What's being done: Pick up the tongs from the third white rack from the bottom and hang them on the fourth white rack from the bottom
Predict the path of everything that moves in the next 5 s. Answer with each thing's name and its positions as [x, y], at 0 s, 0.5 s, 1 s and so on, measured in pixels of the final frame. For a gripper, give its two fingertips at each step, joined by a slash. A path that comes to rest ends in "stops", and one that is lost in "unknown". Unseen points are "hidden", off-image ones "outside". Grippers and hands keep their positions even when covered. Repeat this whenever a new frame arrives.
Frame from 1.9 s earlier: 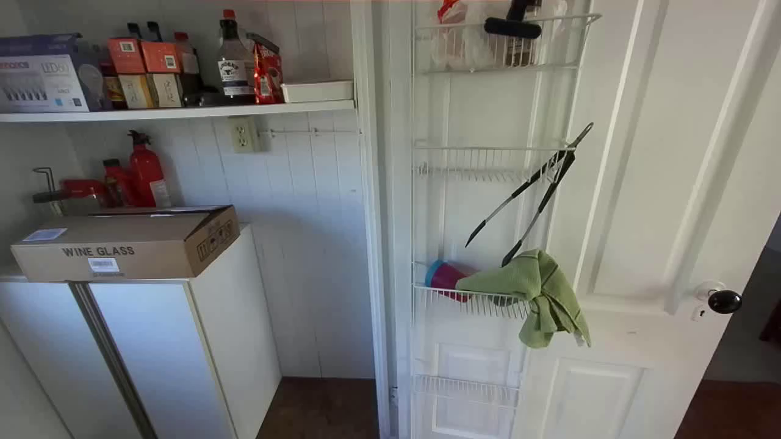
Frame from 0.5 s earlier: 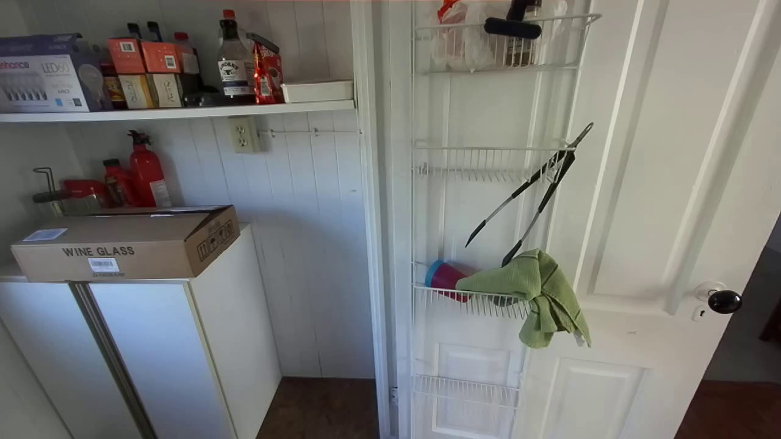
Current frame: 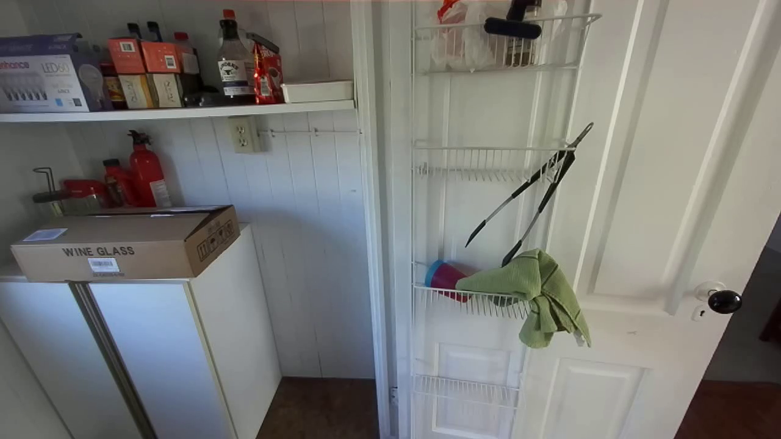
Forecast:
gripper: outside outside outside outside outside/[756, 174] [716, 166]/[678, 151] [708, 165]/[669, 148] [675, 169]/[629, 146] [654, 153]/[609, 125] [640, 143]/[598, 112] [620, 151]/[588, 124]

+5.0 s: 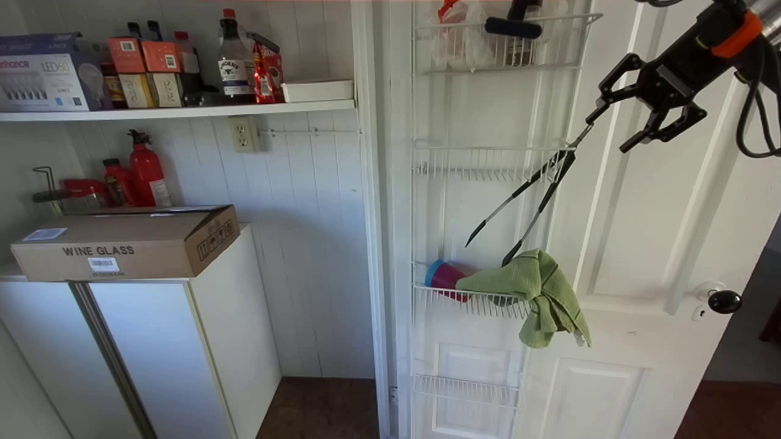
black and metal tongs: [532, 195] [531, 195] [530, 195] [533, 190] [539, 180] [545, 171] [557, 156] [564, 147] [566, 145] [574, 134] [585, 117]
gripper: [620, 151]/[588, 124] [595, 141]/[583, 131] [587, 134]/[585, 133] [589, 132]/[587, 130] [591, 124]/[589, 123] [598, 111]/[596, 110] [613, 89]/[611, 87] [621, 79]/[619, 77] [623, 82]/[622, 81] [629, 65]/[627, 63] [648, 39]/[646, 37]

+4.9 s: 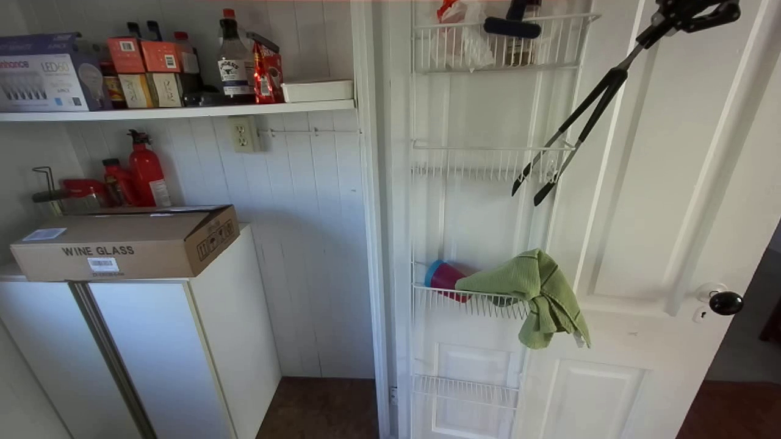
black and metal tongs: [583, 119] [590, 111] [597, 102] [601, 97] [603, 80] [616, 69] [630, 59] [644, 49] [654, 35] [663, 23] [664, 13]
gripper: [642, 47]/[640, 45] [660, 21]/[658, 19] [662, 26]/[660, 24] [670, 20]/[668, 18] outside outside outside outside outside outside outside

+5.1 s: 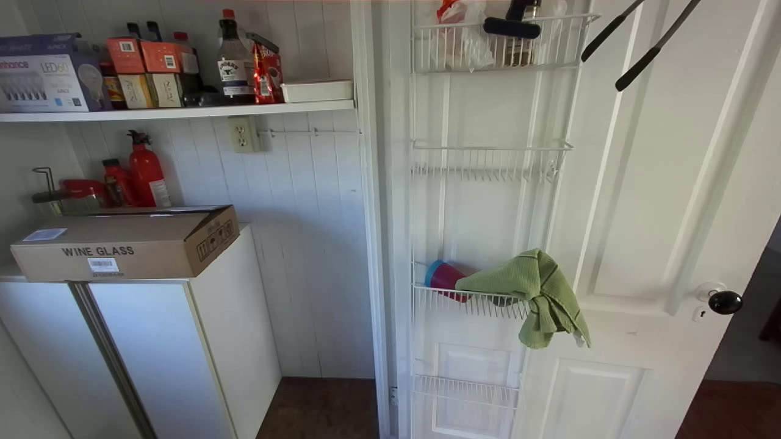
black and metal tongs: [664, 12] [657, 14] [654, 14] [655, 12] [645, 9] [625, 14] [604, 27] [587, 42] [574, 60] [567, 69] [567, 69]

